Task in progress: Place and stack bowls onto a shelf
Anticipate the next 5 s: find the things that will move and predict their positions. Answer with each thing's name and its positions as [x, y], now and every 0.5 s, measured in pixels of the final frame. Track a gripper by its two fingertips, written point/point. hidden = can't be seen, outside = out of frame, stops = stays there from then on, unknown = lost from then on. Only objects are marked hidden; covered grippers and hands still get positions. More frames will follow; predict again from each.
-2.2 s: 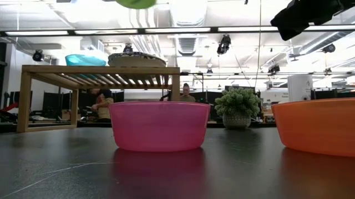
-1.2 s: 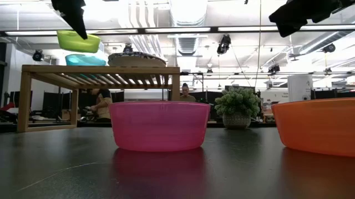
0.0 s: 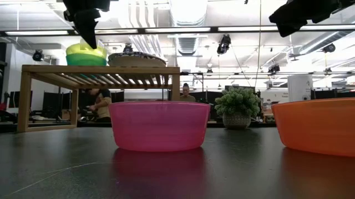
patterned paper bowl: hidden hidden hidden hidden hidden hidden hidden hidden [279, 90] [227, 20] [177, 9]
left gripper: [94, 49]/[97, 48] [94, 48]/[97, 46] [124, 6]/[126, 3] [133, 11]/[136, 8] [118, 26]/[121, 23] [108, 13]/[110, 10] [106, 7]/[108, 4] [106, 7]/[108, 4] [106, 7]/[108, 4] [107, 6]/[109, 3] outside
right gripper: [270, 19]/[273, 14] [270, 19]/[273, 14] [257, 27]/[261, 22] [265, 65]/[264, 60] [290, 68]/[286, 66] [293, 87]/[287, 85] [301, 117]/[294, 113] [300, 119]/[295, 117] [268, 78]/[264, 76] [233, 6]/[230, 3] outside

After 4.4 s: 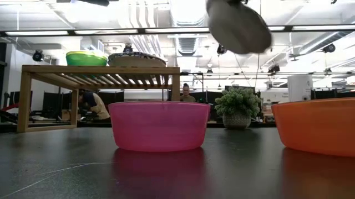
pink plastic bowl: [159, 126] [159, 126] [159, 126] [159, 126] [159, 126] [159, 126] [159, 126] [159, 126] [159, 126] [156, 122] [150, 112]
patterned paper bowl: [239, 24] [181, 4] [159, 30] [143, 49] [137, 55] stops
left gripper: [107, 6]/[109, 3] outside outside outside outside outside [105, 8]/[108, 4] [124, 34]/[128, 27] [139, 71]/[145, 61] [140, 92]/[146, 85] [140, 81]/[145, 75]
right gripper: [233, 6]/[230, 3] outside [156, 19]/[154, 16] [139, 33]/[138, 28] [144, 21]/[139, 15] [182, 11]/[180, 4] [230, 7]/[229, 3] [247, 9]/[247, 6] [259, 7]/[260, 5] [268, 0]/[269, 0] [270, 0]/[271, 0]

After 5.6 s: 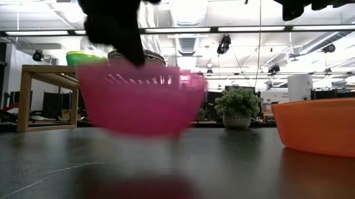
pink plastic bowl: [141, 99] [147, 28] [128, 9] [92, 37] [87, 43] [88, 44] [86, 56] stops
left gripper: [139, 67]/[144, 64] outside [104, 4]/[106, 2] [85, 23]/[88, 22] [80, 30]/[83, 29] [81, 30]/[84, 30] [79, 30]/[87, 31] [79, 30]/[86, 32] [76, 40]/[83, 41] [91, 36]/[97, 35] [113, 27]/[119, 23]

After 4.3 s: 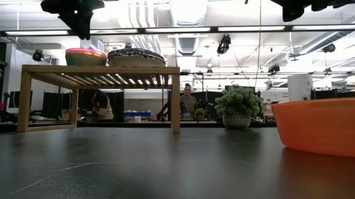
orange plastic bowl: [331, 127] [331, 127] [331, 127] [331, 127] [331, 127] [323, 126] [311, 125] stops
patterned paper bowl: hidden hidden hidden hidden hidden hidden hidden [264, 8] [184, 19] [161, 32] [141, 45]
left gripper: [82, 40]/[89, 40] [104, 30]/[110, 28] [128, 35]/[134, 31] [132, 36]/[137, 33] [134, 36]/[138, 33] [133, 33]/[137, 31] [127, 14]/[131, 12] [112, 4]/[118, 1] outside outside outside
right gripper: [271, 0]/[272, 0] [271, 0]/[272, 0] [266, 18]/[272, 8] [327, 83]/[328, 76] [354, 122]/[354, 117] [354, 127]/[354, 123] [354, 112]/[354, 109] outside [200, 28]/[198, 25] [181, 40]/[177, 38] [167, 49]/[162, 46]

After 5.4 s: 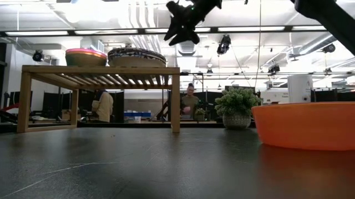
orange plastic bowl: [311, 125] [311, 125] [311, 125] [311, 125] [311, 125] [311, 125] [311, 125] [311, 125] [311, 125] [304, 119] [289, 111]
left gripper: outside outside outside outside [149, 6]/[146, 0] [175, 16]/[178, 10] [201, 26]/[209, 19] [230, 59]/[244, 52] [258, 116]/[276, 106] [253, 119]/[265, 111] [244, 105]/[252, 101]
right gripper: [169, 45]/[164, 40] [162, 12]/[161, 4] [195, 15]/[199, 6] [219, 12]/[225, 3] [241, 8]/[247, 0] [253, 5]/[259, 0] [265, 2]/[270, 0] [273, 1]/[277, 0] stops

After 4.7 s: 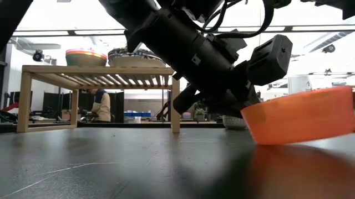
orange plastic bowl: [300, 115] [282, 108] [198, 54] [114, 1] [88, 13] [83, 39] [86, 40] [87, 46] [85, 53] stops
left gripper: [251, 119]/[259, 113] [240, 96]/[248, 93] outside outside [67, 9]/[70, 7] [67, 32]/[73, 30] [70, 33]/[75, 32] [72, 35]/[78, 35] [71, 40]/[79, 40] [75, 38]/[81, 36] [77, 34]/[81, 28]

